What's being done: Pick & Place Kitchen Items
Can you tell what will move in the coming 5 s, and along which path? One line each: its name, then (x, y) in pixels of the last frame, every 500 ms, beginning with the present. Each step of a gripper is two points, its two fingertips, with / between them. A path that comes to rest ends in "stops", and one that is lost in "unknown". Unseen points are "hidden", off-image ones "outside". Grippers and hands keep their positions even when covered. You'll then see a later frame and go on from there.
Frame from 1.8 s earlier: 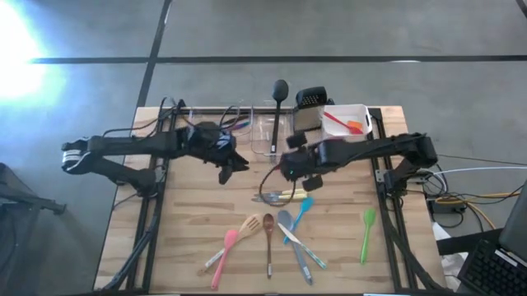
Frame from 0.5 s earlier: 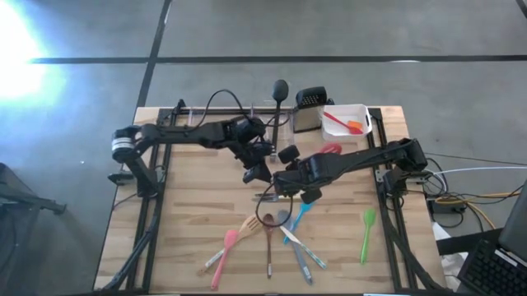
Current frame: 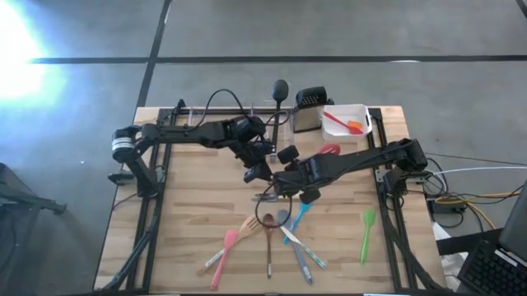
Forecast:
red slotted spoon: (310, 162) (305, 158) (303, 157) (304, 156) (299, 132) (285, 103) (278, 101) (278, 104) (281, 100) (283, 104) (281, 111)
robot's left gripper: (271, 175)/(271, 180) (272, 174)/(271, 182) (271, 177)/(271, 179) (272, 177)/(271, 179) (272, 154)/(273, 157) (273, 128)/(275, 129) (270, 129)/(272, 130) (270, 133)/(272, 134) (275, 132)/(277, 133) (267, 135)/(270, 136) (262, 141)/(264, 142)
robot's right gripper: (291, 174)/(290, 172) (284, 168)/(283, 166) (282, 168)/(281, 166) (281, 168)/(278, 160) (310, 163)/(312, 147) (330, 157)/(335, 143) (338, 155)/(344, 142) (339, 157)/(345, 145) stops

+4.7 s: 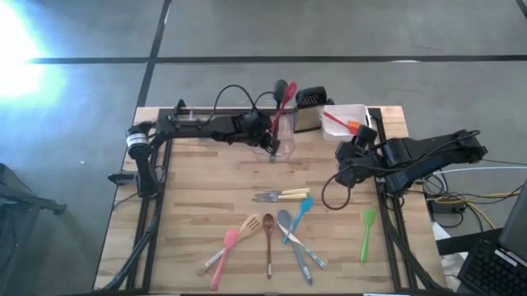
red slotted spoon: (282, 108) (280, 114) (278, 120) (275, 126) stops
green spatula: (366, 234) (366, 234) (366, 234) (366, 234) (366, 234) (366, 234) (366, 234) (366, 234) (365, 234) (356, 232) (344, 226)
robot's left gripper: (267, 138)/(269, 139) (260, 140)/(263, 141) (261, 142)/(266, 144) (264, 135)/(274, 140) (279, 128)/(286, 140) (252, 143)/(259, 157) (243, 144)/(250, 157) stops
robot's right gripper: (338, 157)/(344, 145) (338, 161)/(343, 149) (335, 161)/(340, 149) (335, 162)/(340, 149) (335, 168)/(340, 156) (345, 198)/(351, 188) (364, 221)/(372, 214) (360, 233)/(370, 229) (358, 236)/(368, 233) (349, 232)/(357, 228) (338, 228)/(346, 224)

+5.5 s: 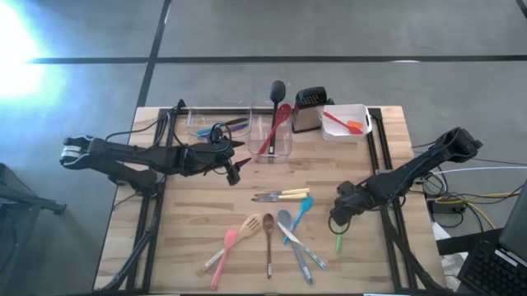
green spatula: (342, 225) (342, 224) (342, 224) (342, 224) (341, 225) (340, 228) (341, 232) (346, 236) stops
robot's right gripper: (342, 216)/(351, 211) (337, 207)/(344, 199) (335, 198)/(342, 191) (337, 202)/(349, 192) (338, 210)/(351, 200) (334, 218)/(346, 205) (335, 216)/(344, 208) (342, 211)/(343, 210) (345, 208)/(345, 208) (345, 207)/(345, 207) (349, 221)/(358, 214)

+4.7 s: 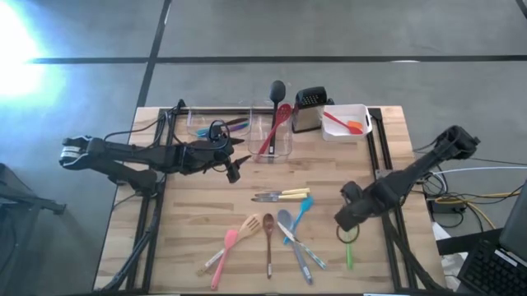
green spatula: (347, 239) (347, 239) (347, 239) (348, 238) (350, 233) (345, 220) (342, 171) (332, 150) (323, 130) (315, 143) (315, 143)
robot's left gripper: (244, 140)/(251, 155) (244, 140)/(251, 154) (244, 140)/(251, 154) (244, 140)/(251, 154) (244, 140)/(251, 154) (244, 140)/(251, 154) (244, 140)/(251, 154) (244, 140)/(252, 154) (272, 143)/(276, 158) (307, 145)/(307, 158) (315, 148)/(315, 159)
robot's right gripper: (350, 215)/(353, 212) (346, 226)/(358, 217) (343, 232)/(355, 221) (341, 228)/(349, 221) (344, 223)/(345, 223) (339, 211)/(339, 211) (336, 168)/(336, 168) (341, 131)/(341, 131) (321, 124)/(321, 124) (314, 136)/(314, 136) (315, 136)/(315, 135)

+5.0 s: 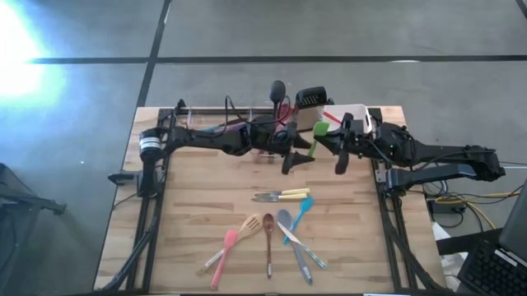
green spatula: (315, 143) (317, 142) (299, 155) (275, 165) (270, 169) (268, 171) (267, 173) (268, 172) (273, 167) (280, 160) (321, 128)
robot's left gripper: (315, 148)/(315, 159) (314, 154)/(314, 155) (286, 161)/(286, 162) (248, 166)/(247, 167) (243, 171)/(243, 172) (241, 171)/(241, 172) (241, 172)/(240, 173) (241, 172)/(241, 173) (244, 169)/(243, 171) (246, 165)/(245, 173) (251, 154)/(250, 164)
robot's right gripper: (315, 136)/(315, 135) (315, 136)/(315, 136) (334, 139)/(334, 133) (316, 160)/(315, 154) (291, 171)/(291, 164) (279, 178)/(278, 170) (279, 176)/(278, 169) (280, 176)/(279, 167) (279, 173)/(279, 168) (296, 165)/(296, 165) (337, 145)/(337, 144)

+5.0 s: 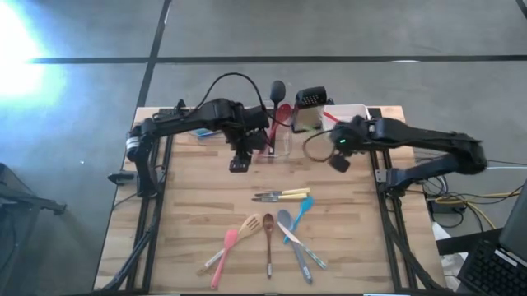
green spatula: (321, 128) (339, 122) (345, 116) (341, 112) (345, 113) (346, 114) (347, 118) (347, 119) (345, 117) (337, 117) (339, 120)
robot's left gripper: (251, 154)/(250, 164) (254, 152)/(253, 162) (256, 150)/(255, 160) (255, 150)/(254, 160) (256, 149)/(255, 159) (256, 147)/(254, 157) (256, 146)/(254, 157) (264, 142)/(262, 153) stops
robot's right gripper: (337, 145)/(337, 144) (359, 136)/(359, 136) (348, 126)/(348, 126) (353, 125)/(353, 125) (351, 122)/(351, 122) (350, 121)/(350, 121) (353, 125)/(353, 125) (364, 128)/(365, 128) (352, 127)/(352, 127) stops

